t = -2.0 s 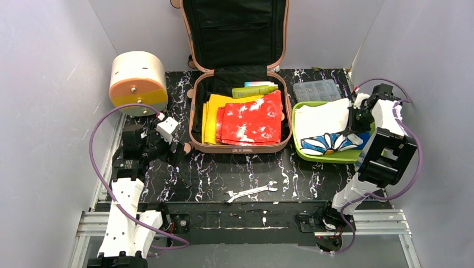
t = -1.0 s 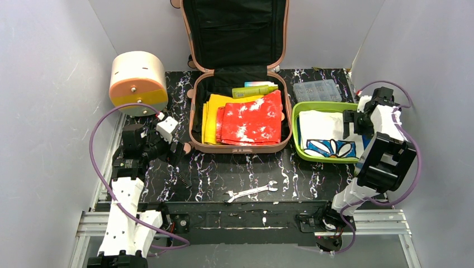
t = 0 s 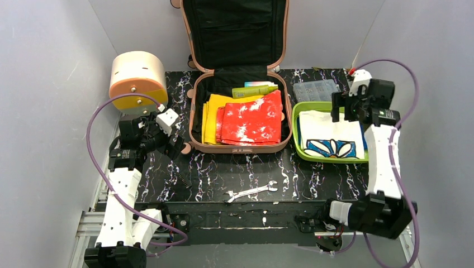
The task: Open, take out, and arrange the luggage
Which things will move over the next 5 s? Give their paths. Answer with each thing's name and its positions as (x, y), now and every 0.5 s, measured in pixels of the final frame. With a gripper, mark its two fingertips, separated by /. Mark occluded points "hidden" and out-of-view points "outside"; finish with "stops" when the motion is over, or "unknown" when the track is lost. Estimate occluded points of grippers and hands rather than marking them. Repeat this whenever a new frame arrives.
red tie-dye cloth: (250, 121) (250, 121) (250, 121) (250, 121) (250, 121) (250, 120) (257, 118) (279, 114) (303, 115) (323, 120) (331, 123)
robot's left gripper: (169, 129)/(186, 145) (169, 138)/(186, 153) stops
robot's right gripper: (331, 113)/(354, 110) (273, 110)/(289, 106) (270, 110)/(285, 110) (266, 115)/(281, 116) (263, 114)/(275, 116) (268, 117)/(268, 117) (273, 104)/(274, 105) (308, 106)/(310, 106) (338, 115)/(340, 115) (353, 114)/(355, 114) (351, 113)/(353, 113)

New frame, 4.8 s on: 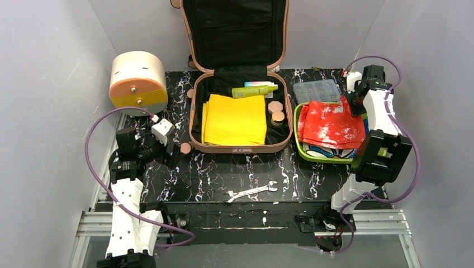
red tie-dye cloth: (331, 124) (330, 119) (305, 77) (285, 88) (289, 104) (300, 118) (319, 122) (324, 124) (329, 127) (334, 129) (337, 131)
robot's left gripper: (166, 140)/(184, 153) (166, 140)/(184, 153) (165, 140)/(183, 153) (164, 139)/(182, 152) (165, 140)/(183, 153) (165, 140)/(183, 153) (165, 140)/(183, 153) (165, 141)/(183, 153) (165, 141)/(183, 153) (166, 141)/(184, 154) (177, 130)/(191, 146)
robot's right gripper: (354, 115)/(356, 115) (347, 107)/(349, 106) (315, 65)/(317, 65) (303, 81)/(305, 81) (316, 112)/(318, 111) (324, 114)/(326, 114) (355, 124)/(357, 124) (358, 122)/(359, 121) (356, 123)/(363, 120) (346, 100)/(370, 93) (255, 87)/(272, 80)

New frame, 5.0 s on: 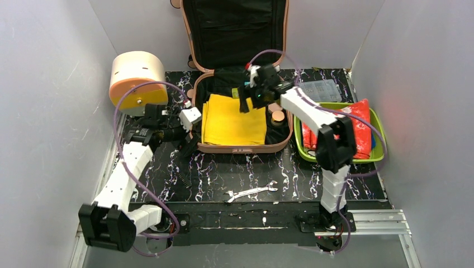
yellow folded cloth: (234, 120) (234, 120) (234, 120) (234, 120) (234, 120) (233, 120) (234, 118) (242, 116) (271, 114) (301, 114) (316, 117)
robot's left gripper: (186, 129)/(198, 146) (189, 124)/(200, 142) (191, 124)/(202, 142) (192, 124)/(203, 142) (191, 125)/(202, 144) (190, 126)/(201, 145) (180, 128)/(194, 147) (166, 140)/(183, 156) stops
robot's right gripper: (241, 110)/(258, 104) (249, 118)/(267, 115) (250, 122)/(269, 121) (247, 121)/(264, 122) (249, 120)/(262, 122) (258, 120)/(258, 120) (254, 110)/(255, 110) (265, 108)/(266, 108) (299, 107)/(300, 107) (337, 115)/(338, 115) (362, 120)/(363, 120)

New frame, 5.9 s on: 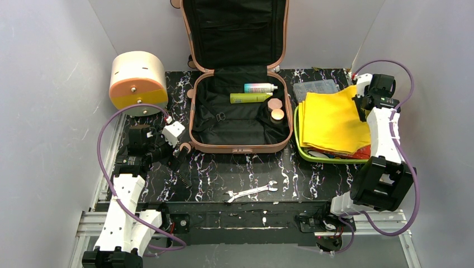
robot's left gripper: (169, 144)/(186, 158) (168, 144)/(186, 158) (168, 144)/(185, 158) (149, 100)/(170, 114) (123, 46)/(146, 54) (117, 33)/(139, 36) (109, 21)/(132, 28) (110, 27)/(131, 38) (108, 35)/(130, 45) (101, 55)/(124, 67) (114, 56)/(131, 71)
robot's right gripper: (367, 117)/(369, 117) (372, 117)/(374, 117) (367, 113)/(386, 108) (320, 118)/(335, 110) (312, 126)/(325, 117) (313, 128)/(326, 121) (314, 129)/(327, 122) (315, 129)/(328, 122) stops

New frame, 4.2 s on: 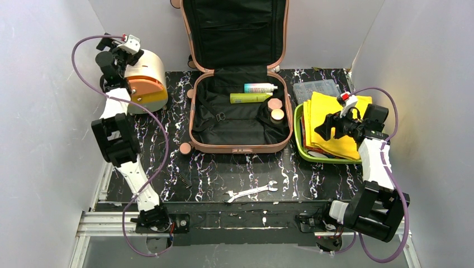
robot's left gripper: (108, 35)/(130, 46) (101, 55)/(124, 67) (114, 57)/(131, 72) (118, 57)/(134, 75) (118, 56)/(133, 75) (121, 53)/(133, 73) (123, 52)/(133, 74) (123, 53)/(133, 76) (122, 54)/(131, 73) (129, 68)/(131, 74) (129, 75)/(130, 77)

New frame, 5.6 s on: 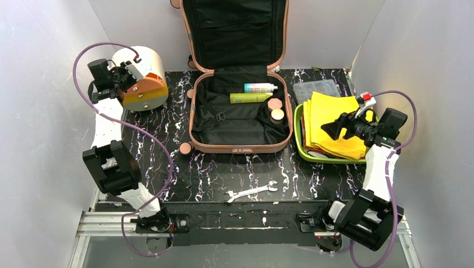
round cream organizer with orange drawer: (139, 79) (139, 79) (139, 77) (139, 75) (139, 75) (139, 76) (138, 75) (137, 75) (134, 78) (146, 83) (158, 88)
robot's left gripper: (128, 71)/(132, 75) (127, 62)/(134, 71) (127, 59)/(134, 69) (126, 53)/(135, 68) (132, 62)/(140, 77) (135, 59)/(145, 71) (132, 57)/(142, 69) (133, 59)/(136, 63) (127, 61)/(128, 63) (131, 64)/(132, 66) (152, 70)/(153, 72)

